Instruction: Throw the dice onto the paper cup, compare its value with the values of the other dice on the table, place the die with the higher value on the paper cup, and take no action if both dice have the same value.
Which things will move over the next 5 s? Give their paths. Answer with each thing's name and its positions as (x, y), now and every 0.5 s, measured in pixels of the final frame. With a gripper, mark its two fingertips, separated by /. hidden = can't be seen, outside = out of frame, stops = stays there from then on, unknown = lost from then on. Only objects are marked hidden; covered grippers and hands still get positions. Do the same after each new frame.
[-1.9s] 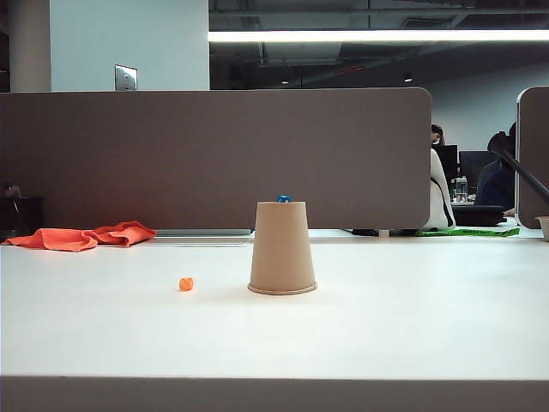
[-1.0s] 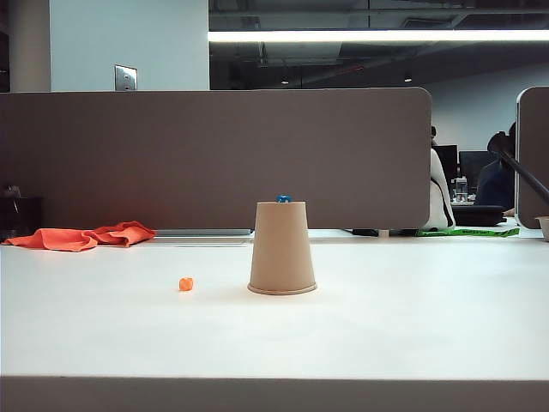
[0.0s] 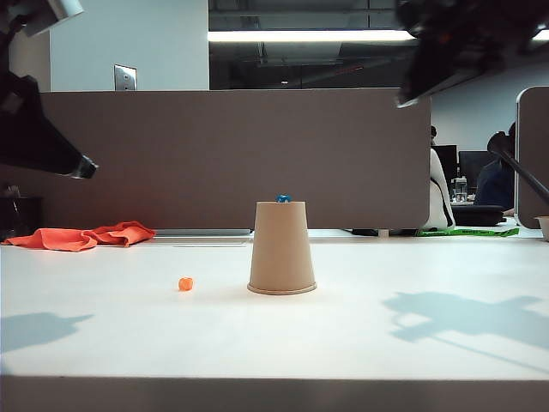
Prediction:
blue translucent die: (284, 201) (284, 201) (284, 201) (284, 201) (284, 201) (284, 201) (284, 201) (284, 201) (283, 200) (283, 200) (314, 174)
robot's left gripper: (91, 167)/(91, 167) (104, 177)/(104, 177) (108, 175)/(108, 175) (107, 177)/(107, 177) (105, 181)/(105, 181) (103, 186)/(103, 186) stops
robot's right gripper: (396, 102)/(399, 102) (329, 84)/(332, 85) (288, 137)/(290, 138) (279, 141)/(296, 145) (266, 176)/(292, 180) (272, 184)/(298, 186) (269, 197)/(295, 198) (267, 202)/(292, 203) (271, 203)/(285, 203) (273, 203)/(283, 203) (293, 164)/(303, 164)

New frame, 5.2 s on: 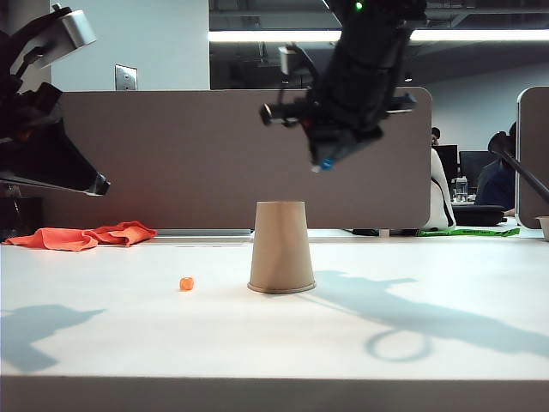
blue translucent die: (326, 164) (395, 198) (408, 229) (405, 261) (402, 296) (400, 322) stops
robot's right gripper: (319, 170)/(330, 168) (389, 200)/(399, 199) (397, 237)/(407, 236) (388, 237)/(406, 236) (386, 231)/(404, 230) (423, 186)/(427, 187) (458, 178)/(462, 178) (437, 224)/(441, 223) (434, 223)/(438, 223) (434, 210)/(438, 211) (408, 218)/(428, 222)

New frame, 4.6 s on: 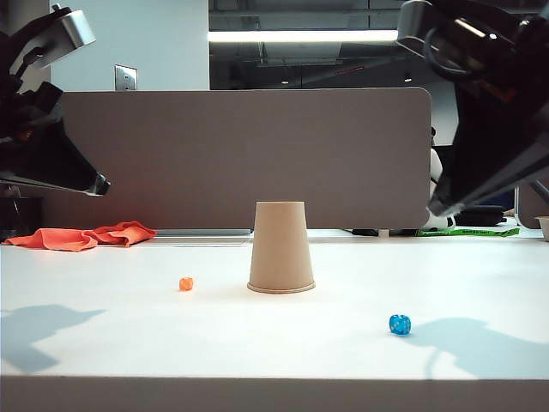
robot's right gripper: (430, 206)/(434, 207) (409, 228)/(429, 232) (401, 257)/(434, 260) (399, 257)/(432, 259) (392, 272)/(433, 273) (390, 272)/(435, 274) (379, 261)/(424, 264) (379, 300)/(425, 298) (367, 309)/(412, 302) (357, 305)/(402, 296) (359, 312)/(397, 304)

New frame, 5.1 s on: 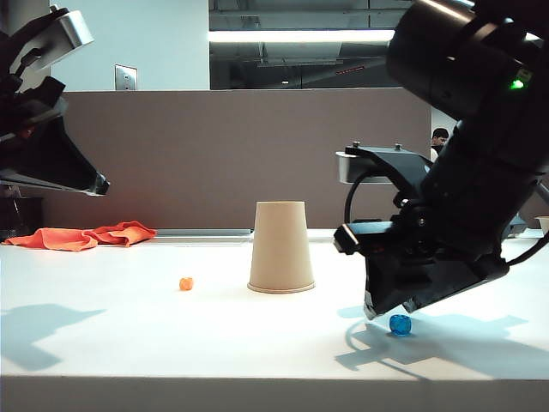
blue translucent die: (400, 324) (400, 324) (400, 324) (400, 324) (402, 324) (403, 324) (381, 271) (350, 199) (314, 138) (290, 121) (272, 138)
robot's right gripper: (365, 312)/(403, 306) (356, 317)/(394, 312) (358, 320)/(395, 315) (373, 328)/(410, 322) (384, 327)/(404, 324) (387, 326)/(401, 324) (378, 296)/(391, 293) (333, 195)/(345, 194) (305, 131)/(316, 132) (281, 96)/(292, 98) (260, 139)/(271, 141)

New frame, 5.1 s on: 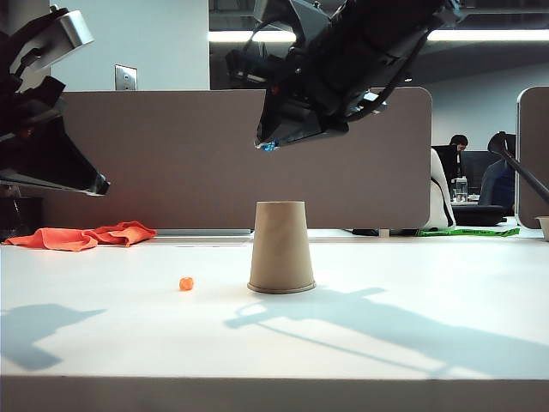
blue translucent die: (269, 144) (273, 159) (278, 163) (278, 168) (277, 177) (274, 176) (276, 184) (285, 185) (285, 189) (277, 186) (278, 194)
robot's right gripper: (259, 142)/(270, 144) (262, 158)/(273, 159) (268, 162)/(278, 162) (268, 164)/(279, 165) (267, 175)/(278, 175) (264, 173)/(275, 173) (263, 184)/(273, 184) (277, 183)/(287, 182) (276, 188)/(287, 188) (270, 184)/(280, 184) (268, 186)/(278, 186)

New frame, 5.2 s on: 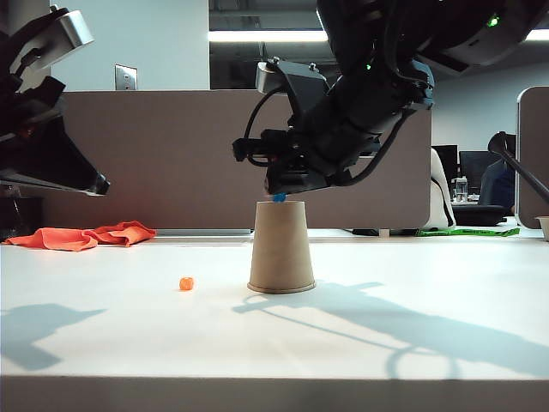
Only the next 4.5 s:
robot's left gripper: (103, 186)/(103, 186) (103, 186)/(103, 186) (103, 186)/(103, 186) (112, 161)/(112, 161) (87, 91)/(87, 91) (53, 39)/(53, 39) (12, 22)/(12, 22) outside outside outside
robot's right gripper: (266, 191)/(283, 191) (264, 185)/(281, 184) (274, 129)/(286, 130) (434, 66)/(437, 66) outside outside outside outside outside outside

